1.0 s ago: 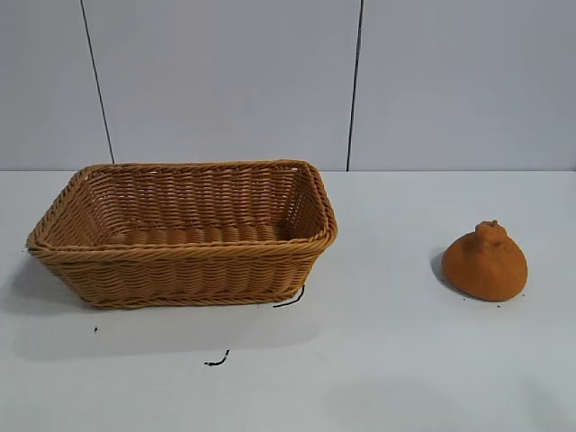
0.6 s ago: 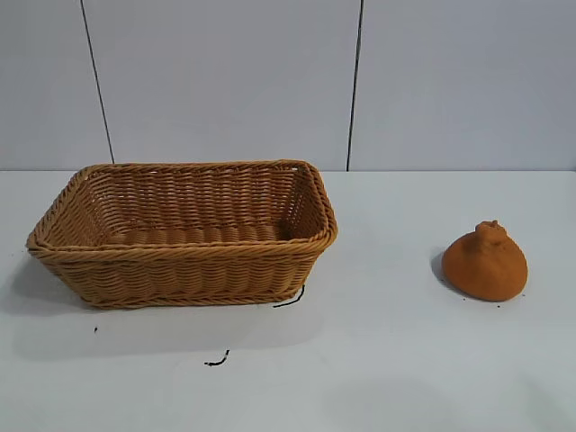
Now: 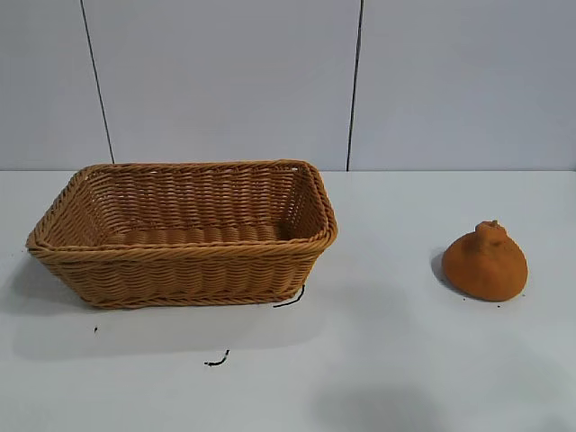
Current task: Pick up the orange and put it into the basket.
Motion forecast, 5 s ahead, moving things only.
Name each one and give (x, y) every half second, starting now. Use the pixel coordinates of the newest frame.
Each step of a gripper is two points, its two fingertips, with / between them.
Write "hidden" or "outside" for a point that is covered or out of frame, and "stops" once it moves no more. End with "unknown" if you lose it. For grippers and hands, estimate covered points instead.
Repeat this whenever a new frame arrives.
orange with knobby top: (485, 264) (485, 264) (485, 264) (487, 263) (500, 226) (481, 109) (324, 104) (240, 197) (224, 235) stops
black robot gripper: outside outside (476, 204)/(563, 211) (479, 258)/(532, 258) (497, 230)/(522, 216) (479, 114)/(507, 98) (322, 111)/(350, 92) (240, 202)/(262, 186) (193, 235)/(258, 218) (243, 126)/(320, 115) (391, 97)/(470, 91)

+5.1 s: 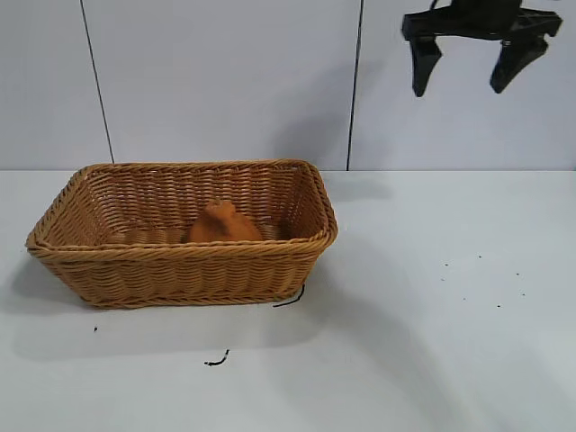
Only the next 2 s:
black robot gripper: (419, 96)/(498, 92) (478, 144)/(564, 143) outside outside outside

